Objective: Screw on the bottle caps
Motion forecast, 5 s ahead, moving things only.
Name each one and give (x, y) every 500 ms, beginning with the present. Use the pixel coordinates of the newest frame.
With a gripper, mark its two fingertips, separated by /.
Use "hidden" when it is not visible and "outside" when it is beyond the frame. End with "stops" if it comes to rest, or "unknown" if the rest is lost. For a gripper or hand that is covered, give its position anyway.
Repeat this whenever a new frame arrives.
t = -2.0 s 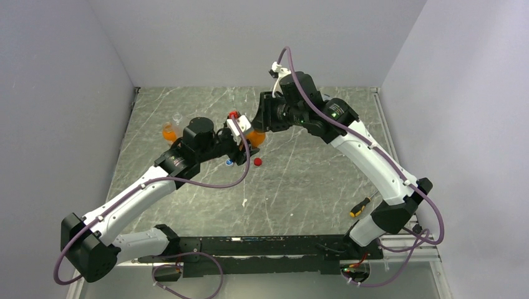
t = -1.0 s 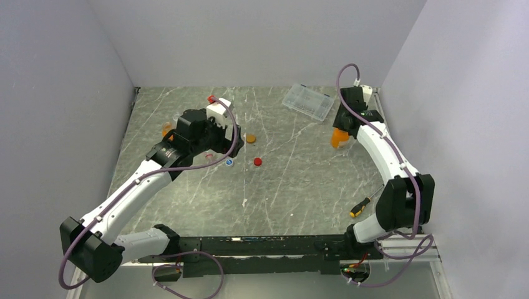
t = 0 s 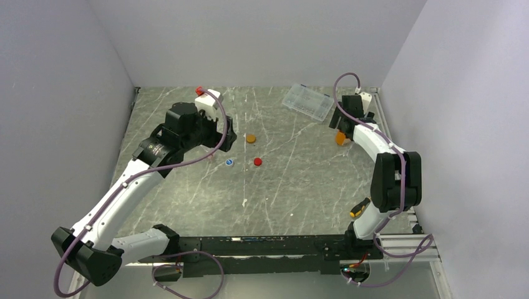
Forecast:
clear unlabelled bottle: hidden hidden (178, 125) (178, 125) (178, 125) (190, 126) (211, 128) (227, 129) (237, 127) (238, 118) (239, 115)
robot's left gripper: (213, 127)/(236, 136) (174, 119)/(201, 120) (160, 115)/(181, 112) (170, 112)/(183, 110) (174, 118)/(182, 117) (179, 116)/(187, 115) (221, 128)/(226, 128) (231, 124)/(235, 124) (233, 126)/(244, 127) (241, 128)/(252, 132) (244, 122)/(253, 125)
robot's right gripper: (339, 125)/(359, 132) (330, 111)/(354, 120) (281, 130)/(303, 131) (278, 132)/(301, 132) (276, 133)/(299, 133) (261, 135)/(284, 131) (243, 155)/(258, 140) (245, 173)/(257, 158) (247, 165)/(253, 160) (241, 153)/(247, 150) (240, 148)/(247, 146)

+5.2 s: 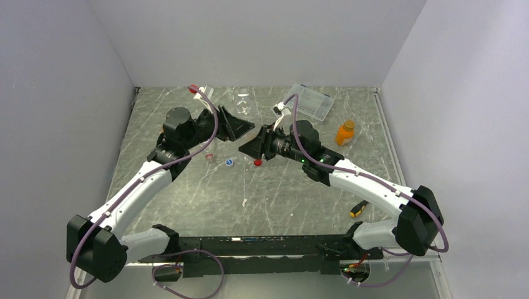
clear unlabelled bottle: (240, 113) (239, 113) (221, 111) (184, 105) (175, 106) (176, 107) (191, 114) (224, 133) (243, 149) (248, 153) (249, 152)
blue and white cap: (229, 162) (229, 162) (229, 162) (229, 162) hidden hidden hidden hidden (275, 133) (266, 136) (267, 133)
robot's left gripper: (244, 122)/(254, 125) (249, 126)/(253, 127) (225, 125)/(232, 127) (186, 112)/(195, 115) (178, 115)/(187, 117) (179, 117)/(188, 119) (187, 119)/(195, 123) (229, 146)/(233, 152) (244, 160)/(245, 166) (250, 165)/(249, 172) (250, 164)/(250, 171)
robot's right gripper: (240, 148)/(247, 146) (241, 147)/(247, 145) (242, 151)/(261, 147) (232, 157)/(246, 152) (225, 164)/(235, 158) (225, 165)/(233, 160) (228, 163)/(234, 160) (274, 124)/(280, 123) (277, 134)/(279, 132) (267, 137)/(268, 135) (268, 134)/(269, 131)

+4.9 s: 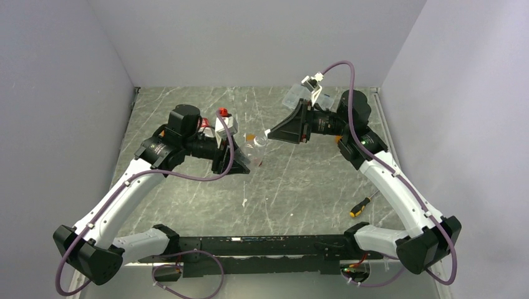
clear unlabelled bottle: (249, 152) (247, 154) (246, 159) (243, 165) (240, 162) (237, 151) (239, 149) (242, 152) (249, 167) (249, 168) (247, 159)
blue and white cap: (268, 132) (262, 137) (260, 145) (259, 151) (257, 151) hidden hidden (262, 137) (268, 155) (267, 156) (263, 147)
robot's left gripper: (250, 164)/(250, 171) (250, 165)/(250, 172) (248, 171)/(248, 178) (245, 176)/(245, 182) (240, 168)/(242, 175) (232, 151)/(236, 158) (237, 146)/(241, 153) (245, 161)/(248, 168) (253, 179)/(253, 185) (254, 179)/(253, 186) (248, 162)/(250, 169)
robot's right gripper: (268, 134)/(269, 132) (262, 139)/(263, 136) (261, 147)/(262, 142) (260, 155)/(261, 149) (258, 153)/(261, 149) (253, 139)/(258, 141) (248, 135)/(262, 142) (269, 137)/(285, 129) (271, 159)/(278, 144) (267, 160)/(270, 152) (264, 146)/(267, 143)

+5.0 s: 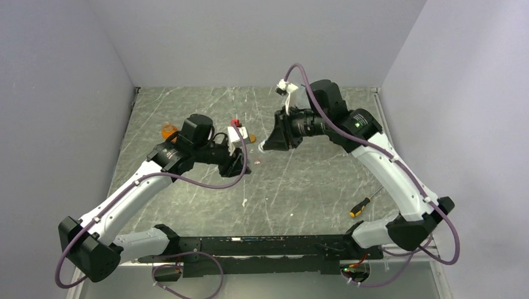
clear unlabelled bottle: (246, 158) (239, 144) (241, 145) (250, 163) (249, 166) (248, 166) (242, 151) (242, 143) (247, 152) (252, 169) (252, 172)
blue and white cap: (263, 146) hidden hidden (266, 149) (266, 153) (263, 152) hidden (262, 127) (266, 137) (269, 158) (269, 161)
robot's left gripper: (249, 163)/(250, 170) (234, 139)/(239, 146) (238, 140)/(243, 146) (253, 171)/(253, 178) (255, 179)/(253, 185) (254, 178)/(253, 184) (244, 150)/(248, 156) (233, 142)/(238, 148) (251, 152)/(254, 160) (259, 179)/(258, 186) (259, 182)/(258, 188)
robot's right gripper: (265, 146)/(268, 144) (254, 126)/(258, 127) (255, 119)/(277, 122) (271, 146)/(282, 133) (265, 159)/(271, 146) (263, 155)/(266, 150) (257, 132)/(262, 131) (253, 126)/(260, 127) (283, 110)/(304, 110) (270, 158)/(280, 145) (268, 162)/(271, 156)

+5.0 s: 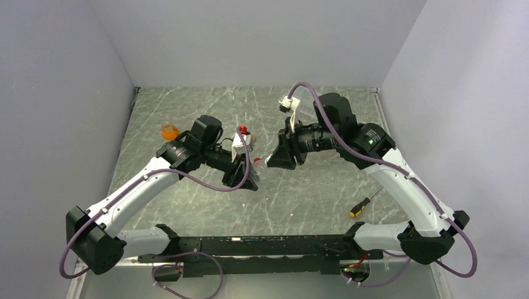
clear unlabelled bottle: (252, 172) (252, 172) (247, 154) (244, 139) (247, 141) (250, 142) (252, 143) (271, 142) (319, 137) (322, 135) (325, 133)
robot's left gripper: (259, 182)/(258, 188) (259, 182)/(258, 188) (254, 162)/(256, 168) (241, 134)/(246, 140) (250, 135)/(255, 141) (257, 144)/(261, 150) (258, 145)/(262, 151) (250, 136)/(265, 156) (226, 127)/(246, 144) stops
robot's right gripper: (268, 163)/(272, 156) (268, 162)/(271, 156) (265, 146)/(271, 143) (257, 120)/(263, 121) (263, 119)/(281, 121) (265, 126)/(277, 126) (266, 129)/(274, 128) (280, 125)/(288, 125) (322, 120)/(330, 120) (329, 119)/(337, 120) (328, 121)/(335, 121)

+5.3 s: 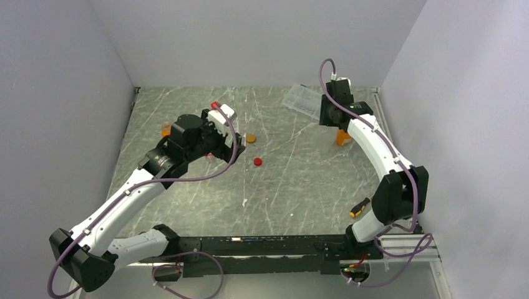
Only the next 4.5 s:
robot's left gripper: (225, 131)/(245, 147) (225, 132)/(245, 147) (207, 130)/(231, 136) (188, 138)/(211, 135) (193, 127)/(213, 123) (197, 131)/(210, 128) (203, 134)/(210, 131) (211, 136)/(215, 131) (213, 136)/(217, 130) (218, 137)/(221, 131)
robot's right gripper: (326, 121)/(336, 122) (324, 123)/(339, 124) (325, 113)/(349, 116) (312, 116)/(337, 119) (289, 132)/(313, 130) (284, 136)/(308, 133) (267, 142)/(290, 137) (231, 163)/(253, 152) (226, 165)/(244, 155) (228, 162)/(236, 158)

